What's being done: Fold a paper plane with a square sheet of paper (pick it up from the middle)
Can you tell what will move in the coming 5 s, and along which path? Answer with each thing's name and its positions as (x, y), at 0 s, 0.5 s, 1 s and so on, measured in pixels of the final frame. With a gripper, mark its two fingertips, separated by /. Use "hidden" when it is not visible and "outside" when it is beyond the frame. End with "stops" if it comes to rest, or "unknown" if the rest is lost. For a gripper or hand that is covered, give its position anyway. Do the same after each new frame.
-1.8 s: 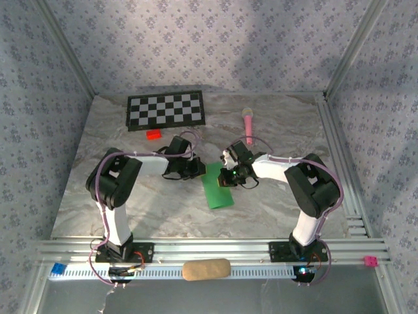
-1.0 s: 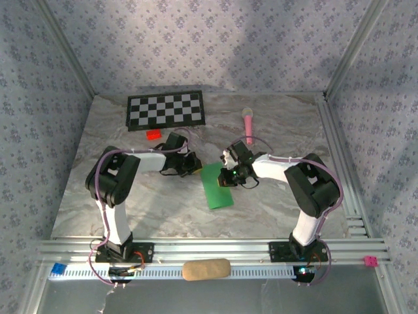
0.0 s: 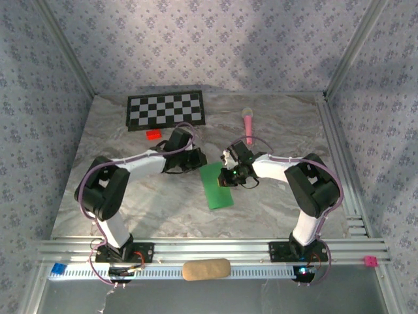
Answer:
robot's left gripper: (205, 163)/(206, 162) (205, 179)/(207, 178) (204, 176)/(206, 176) (208, 186)/(210, 185) (208, 186)/(210, 185) (211, 193)/(212, 192) (209, 193)/(211, 192) (207, 167)/(210, 166) (206, 171)/(208, 170) stops
robot's right gripper: (221, 185)/(221, 185) (221, 185)/(221, 185) (221, 185)/(221, 185) (221, 185)/(222, 185) (222, 185)/(222, 185) (222, 185)/(222, 185) (224, 184)/(226, 184) (237, 181)/(244, 184) (231, 196)/(238, 199) (226, 196)/(233, 200) (225, 191)/(230, 196)

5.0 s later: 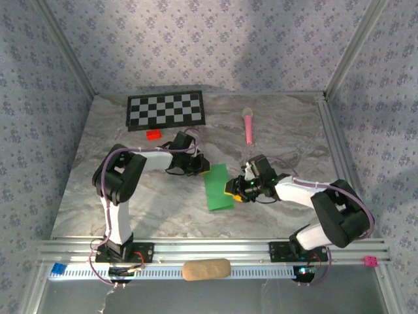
robot's left gripper: (208, 171)/(210, 170) (210, 170)/(212, 169) (210, 169)/(217, 167) (206, 174)/(215, 177) (219, 194)/(227, 204) (224, 192)/(231, 204) (227, 195)/(229, 199) (229, 196)/(229, 197) (231, 193)/(231, 193) stops
robot's right gripper: (225, 191)/(230, 196) (226, 189)/(230, 192) (229, 189)/(229, 189) (229, 187)/(229, 187) (229, 186)/(230, 188) (229, 186)/(230, 187) (229, 186)/(230, 187) (234, 182)/(236, 185) (248, 182)/(250, 184) (237, 197)/(237, 197) (233, 198)/(233, 198)

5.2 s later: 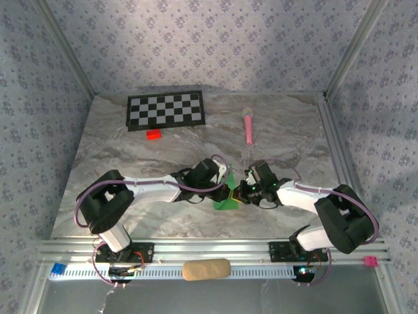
robot's left gripper: (229, 193)/(229, 193) (228, 193)/(229, 193) (224, 191)/(224, 191) (220, 190)/(221, 190) stops

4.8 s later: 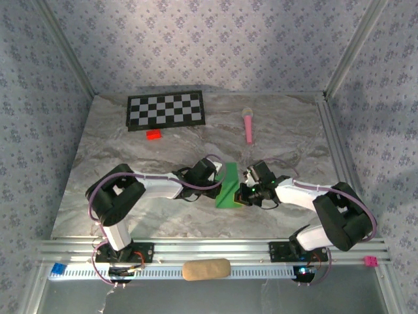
robot's right gripper: (235, 201)/(235, 201) (235, 201)/(235, 201) (235, 200)/(235, 200) (227, 188)/(228, 188) (225, 188)/(225, 188) (227, 191)/(227, 191) (232, 184)/(232, 184) (235, 181)/(235, 181) (240, 182)/(240, 182) (235, 176)/(235, 176) (230, 185)/(230, 185)

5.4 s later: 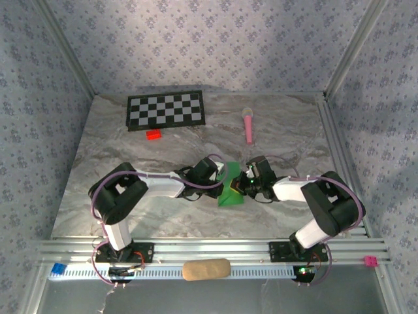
robot's left gripper: (220, 188)/(221, 189) (218, 182)/(221, 182) (232, 192)/(233, 192) (234, 196)/(234, 196) (231, 199)/(231, 199) (228, 202)/(229, 202) (226, 203)/(226, 203) (221, 206)/(221, 206) (227, 192)/(227, 192) (225, 199)/(226, 199) (225, 199)/(226, 199)

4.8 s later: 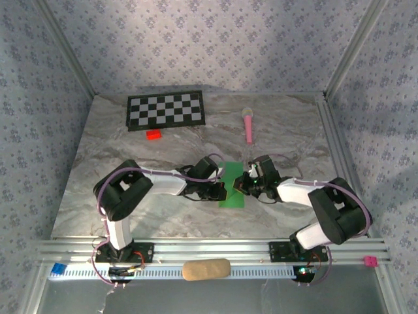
robot's left gripper: (225, 199)/(226, 199) (225, 198)/(225, 198) (225, 198)/(225, 198) (225, 198)/(225, 198) (223, 199)/(223, 199) (233, 191)/(234, 191) (227, 197)/(228, 197) (219, 203)/(219, 203) (214, 202)/(214, 202) (228, 198)/(228, 198) (223, 205)/(224, 205)
robot's right gripper: (233, 186)/(233, 186) (231, 190)/(231, 190) (242, 182)/(242, 182) (237, 182)/(237, 182) (238, 185)/(238, 185) stops

